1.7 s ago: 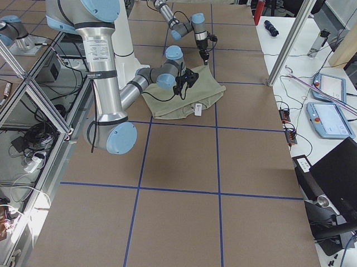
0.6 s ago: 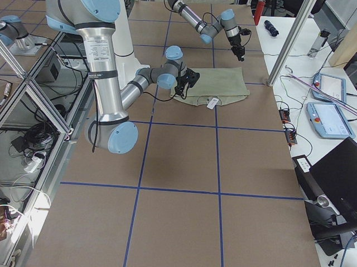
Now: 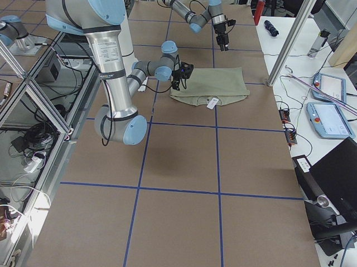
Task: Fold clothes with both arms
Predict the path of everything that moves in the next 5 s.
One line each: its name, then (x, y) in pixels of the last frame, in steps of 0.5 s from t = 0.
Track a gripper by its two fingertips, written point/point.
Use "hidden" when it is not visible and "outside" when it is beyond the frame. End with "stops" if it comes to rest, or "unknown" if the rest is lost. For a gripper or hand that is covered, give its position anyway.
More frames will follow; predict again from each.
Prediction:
robot's right gripper: (184, 79)/(179, 90) (176, 82)/(177, 91) (172, 89)/(176, 97) (174, 97)/(178, 105) (169, 102)/(172, 111) (178, 89)/(180, 97) (179, 89)/(181, 97) (178, 94)/(179, 97) (178, 96)/(178, 96) (172, 98)/(172, 99) (176, 90)/(174, 97)

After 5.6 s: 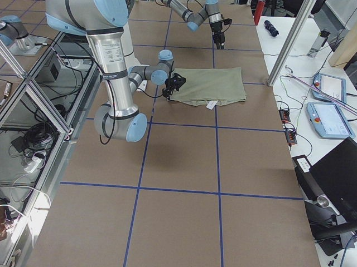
robot's left gripper: (218, 51)/(222, 50) (218, 51)/(222, 50) (219, 50)/(222, 50) (219, 50)/(222, 50) (217, 50)/(221, 49) (197, 53)/(201, 53) (178, 63)/(182, 64) (169, 67)/(173, 69) (170, 69)/(173, 70) stops

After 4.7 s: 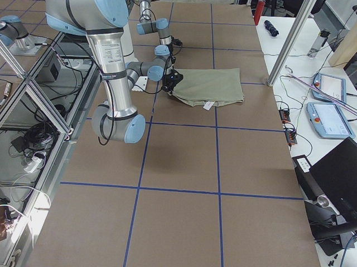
olive green shirt: (205, 87) (205, 87) (205, 87) (205, 87) (204, 87) (197, 85) (190, 84) (195, 85) (197, 86) (200, 86) (201, 87)
robot's left gripper: (172, 70)/(172, 70) (172, 69)/(172, 69) (169, 69)/(173, 70) (168, 70)/(171, 71) (169, 70)/(170, 70) (167, 64)/(167, 64) (159, 56)/(159, 56) (180, 51)/(180, 51) (204, 55)/(204, 55) (215, 63)/(215, 63) (227, 61)/(229, 62)
robot's right gripper: (172, 93)/(171, 94) (172, 93)/(171, 94) (172, 93)/(171, 93) (172, 93)/(171, 93) (172, 92)/(171, 93) (165, 86)/(164, 87) (155, 78)/(154, 78) (171, 76)/(170, 77) (193, 83)/(193, 84) (210, 94)/(209, 95) (228, 99)/(225, 106)

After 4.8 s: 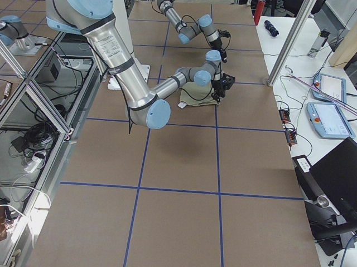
robot's left gripper: (225, 63)/(225, 63) (226, 55)/(229, 57) (220, 33)/(219, 35) (213, 9)/(211, 12) outside outside outside outside outside stops
robot's right gripper: (222, 98)/(219, 102) (235, 103)/(231, 114) (239, 123)/(239, 136) (236, 147)/(239, 163) (224, 154)/(226, 171) (219, 153)/(221, 171) (218, 153)/(220, 170) (213, 153)/(215, 171) (213, 151)/(214, 168) stops

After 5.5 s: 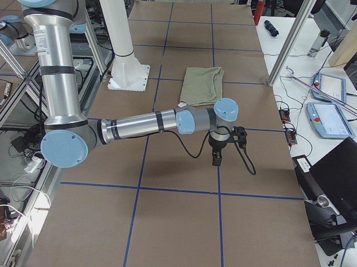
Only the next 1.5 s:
robot's right gripper: (213, 147)/(215, 164) (209, 150)/(210, 167) (207, 151)/(208, 168) (206, 152)/(207, 169)

